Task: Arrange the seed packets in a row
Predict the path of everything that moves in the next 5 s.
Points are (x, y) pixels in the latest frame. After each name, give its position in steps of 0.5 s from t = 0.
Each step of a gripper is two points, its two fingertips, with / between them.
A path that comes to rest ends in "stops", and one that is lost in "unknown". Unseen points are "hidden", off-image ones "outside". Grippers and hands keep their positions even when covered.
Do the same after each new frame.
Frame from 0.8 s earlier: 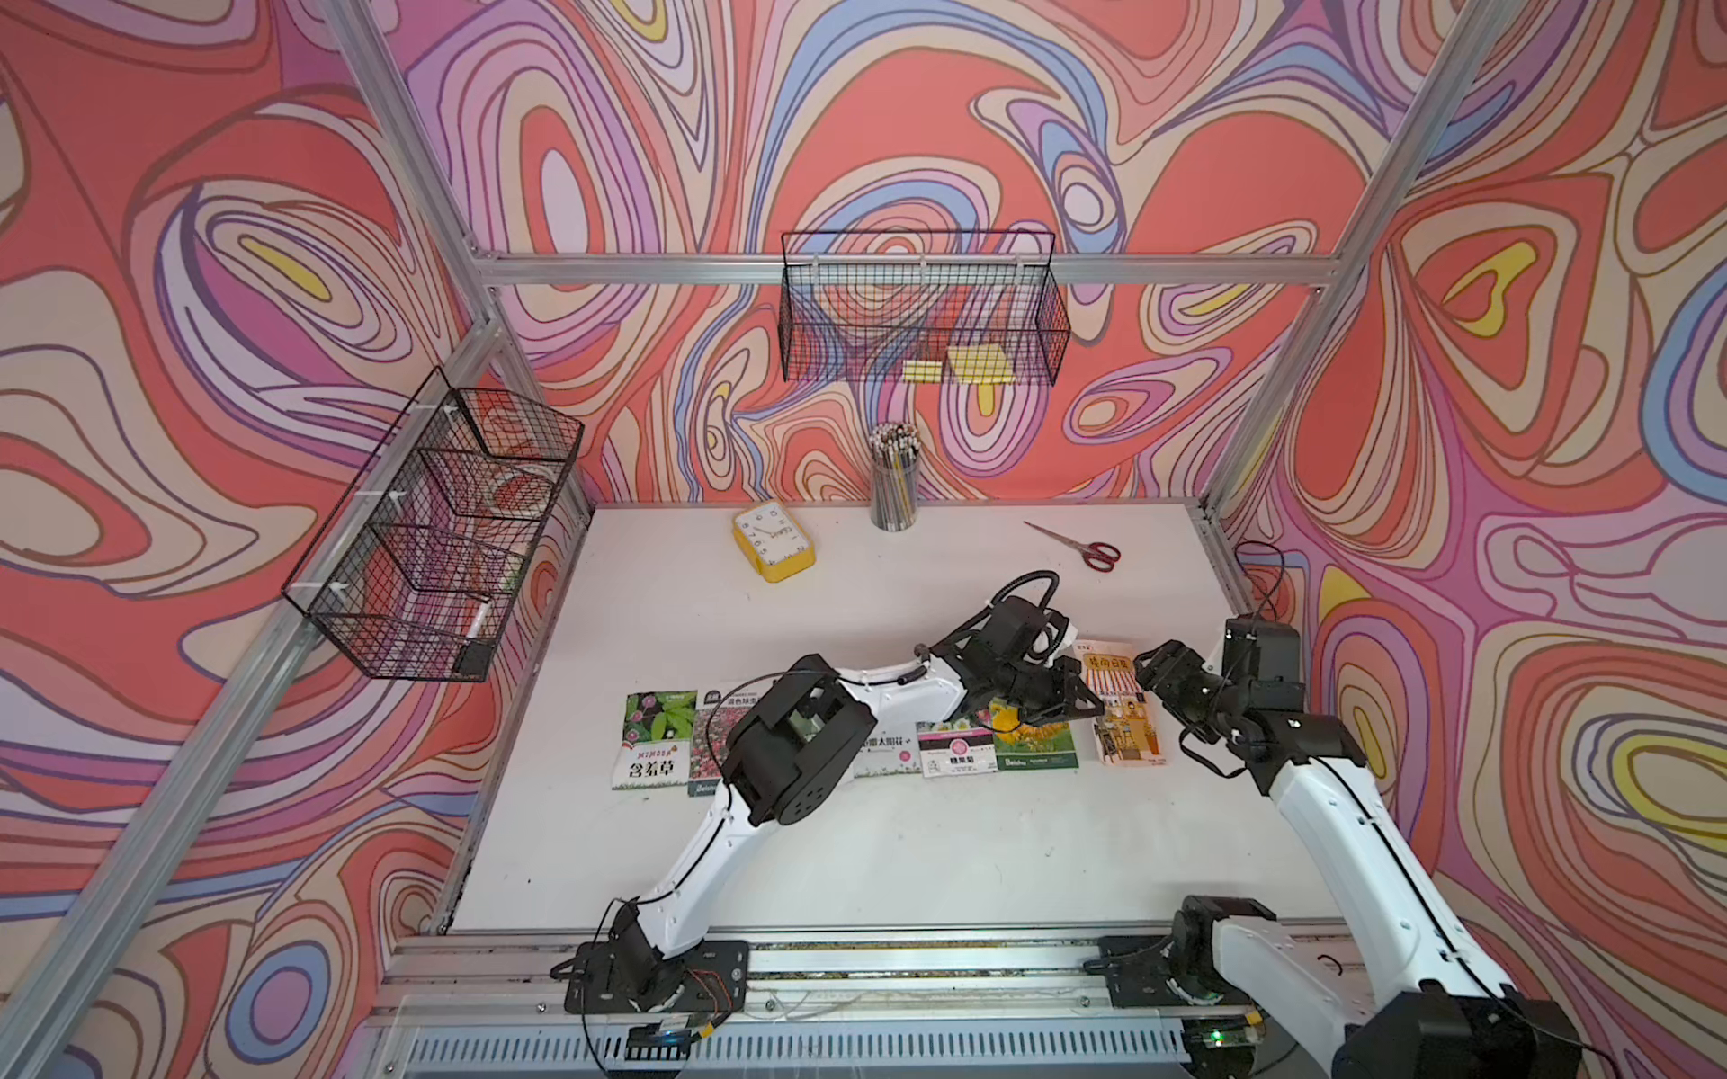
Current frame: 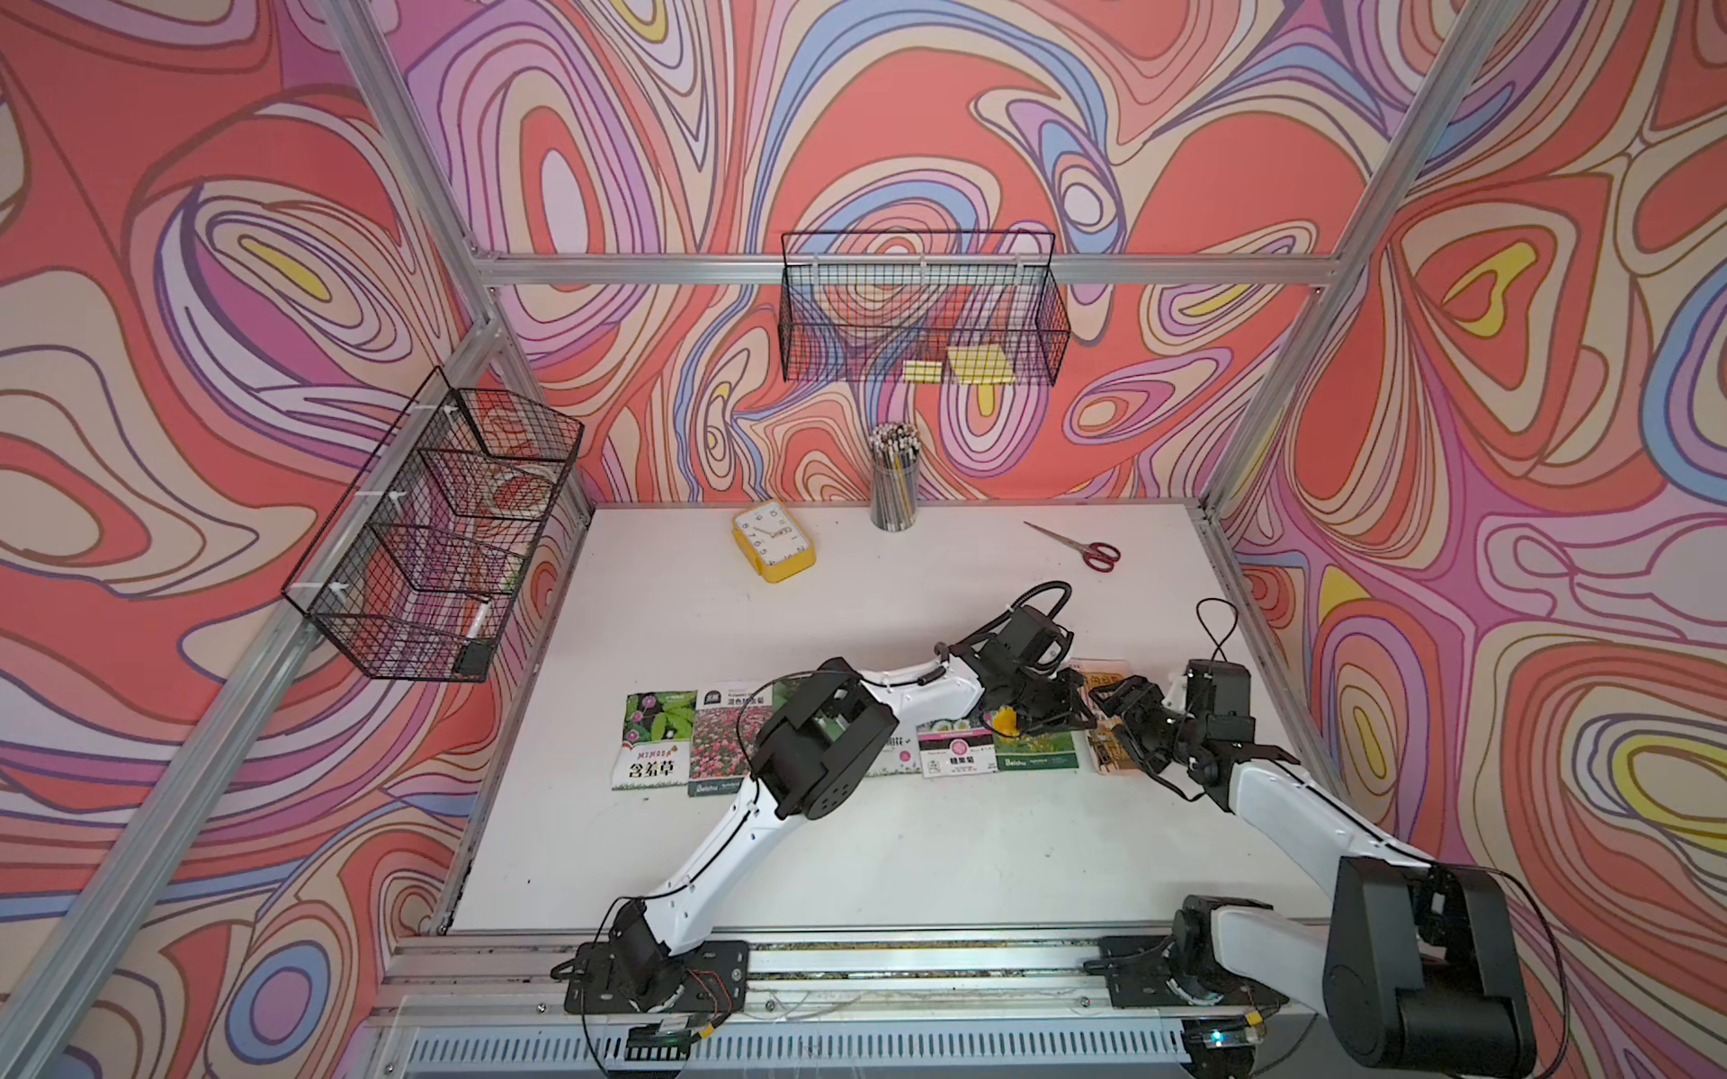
robot's left gripper: (1096, 726)/(1097, 725) (1083, 725)/(1084, 724) (1080, 718)/(1092, 714) (1067, 718)/(1099, 711) (1050, 687)/(1108, 678) (1006, 715)/(1063, 711) (1010, 713)/(1065, 709) (1015, 717)/(1070, 712) (988, 676)/(1047, 677) (737, 662)/(801, 651) (653, 673)/(718, 664)
robot's right gripper: (1093, 692)/(1114, 727) (1088, 678)/(1108, 723) (1090, 675)/(1108, 721) (1093, 675)/(1112, 721) (1101, 673)/(1118, 720) (1101, 674)/(1115, 720) (1098, 675)/(1111, 721) (1098, 675)/(1112, 722) (1097, 636)/(1123, 684) (1125, 641)/(1176, 683) (1131, 645)/(1195, 668)

